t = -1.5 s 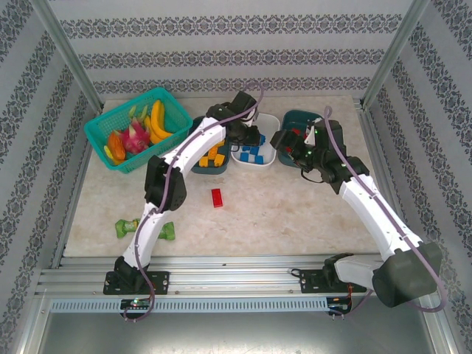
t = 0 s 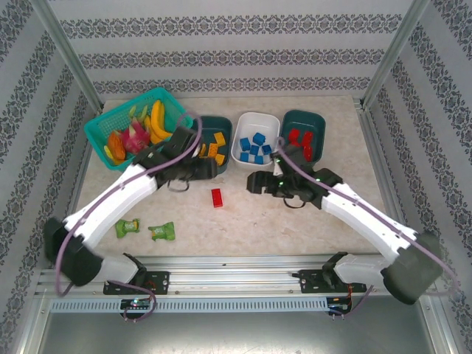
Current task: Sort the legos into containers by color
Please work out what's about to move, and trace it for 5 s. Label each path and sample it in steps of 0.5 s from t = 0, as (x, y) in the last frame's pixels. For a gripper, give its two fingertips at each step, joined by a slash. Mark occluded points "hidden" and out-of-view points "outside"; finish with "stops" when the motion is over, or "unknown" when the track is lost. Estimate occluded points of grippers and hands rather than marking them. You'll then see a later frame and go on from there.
red lego brick: (217, 198) (217, 198) (217, 198) (217, 197) (247, 166) (286, 134) (300, 122) stops
robot's left gripper: (197, 170)/(214, 169) (157, 216)/(181, 213) (152, 225)/(176, 220) (153, 226)/(176, 220) (170, 209)/(193, 203) (212, 167)/(235, 162) (236, 146)/(259, 142) (246, 135)/(268, 130) (244, 129)/(266, 125) (232, 123)/(253, 116) (181, 151)/(205, 143)
robot's right gripper: (250, 185)/(271, 188) (214, 203)/(234, 200) (211, 201)/(227, 198) (215, 199)/(223, 198) (231, 168)/(238, 168) (289, 134)/(295, 136) (301, 119)/(304, 124) (300, 119)/(302, 125) (300, 118)/(303, 128) (310, 104)/(315, 117) (305, 144)/(328, 158)

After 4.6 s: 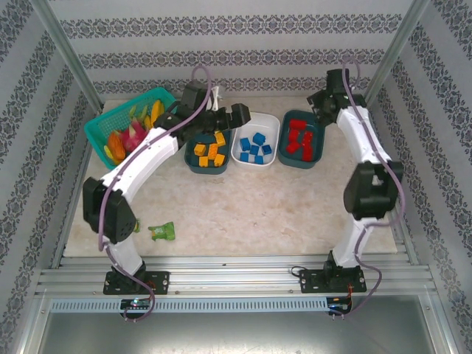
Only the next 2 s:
robot's left gripper: (227, 124)/(248, 117) (168, 158)/(193, 150) (127, 179)/(156, 179) (136, 170)/(162, 169) (135, 172)/(160, 170)
robot's right gripper: (313, 104)/(319, 117) (308, 150)/(334, 162) (314, 178)/(341, 182) (309, 165)/(335, 167) (308, 161)/(333, 163)

